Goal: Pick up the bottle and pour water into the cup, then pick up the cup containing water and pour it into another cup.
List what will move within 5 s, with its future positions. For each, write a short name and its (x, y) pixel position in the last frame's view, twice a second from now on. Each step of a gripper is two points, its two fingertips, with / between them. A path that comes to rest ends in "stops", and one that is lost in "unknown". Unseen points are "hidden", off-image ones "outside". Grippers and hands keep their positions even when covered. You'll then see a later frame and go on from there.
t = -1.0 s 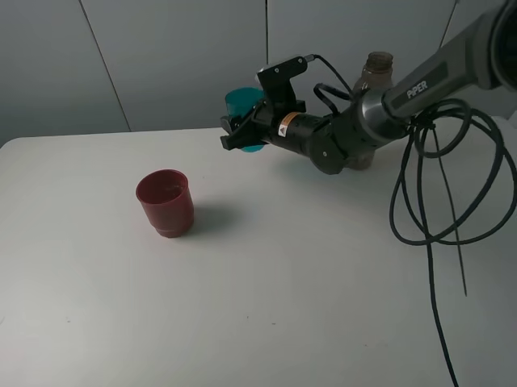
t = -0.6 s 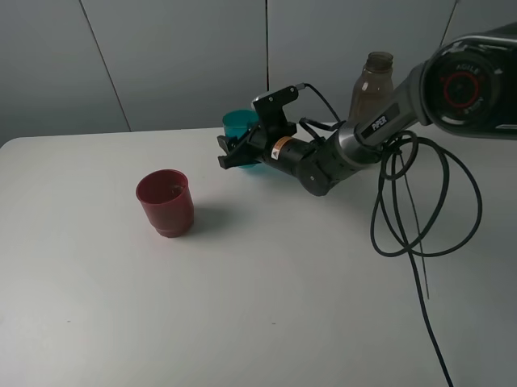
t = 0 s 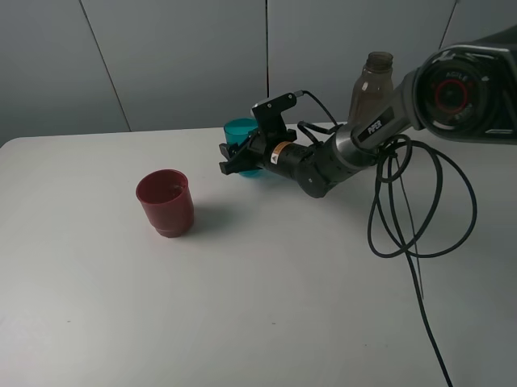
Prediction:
black robot gripper: (221, 147)/(248, 138) (216, 149)/(254, 135) (233, 158)/(266, 142) outside outside outside outside outside outside outside outside

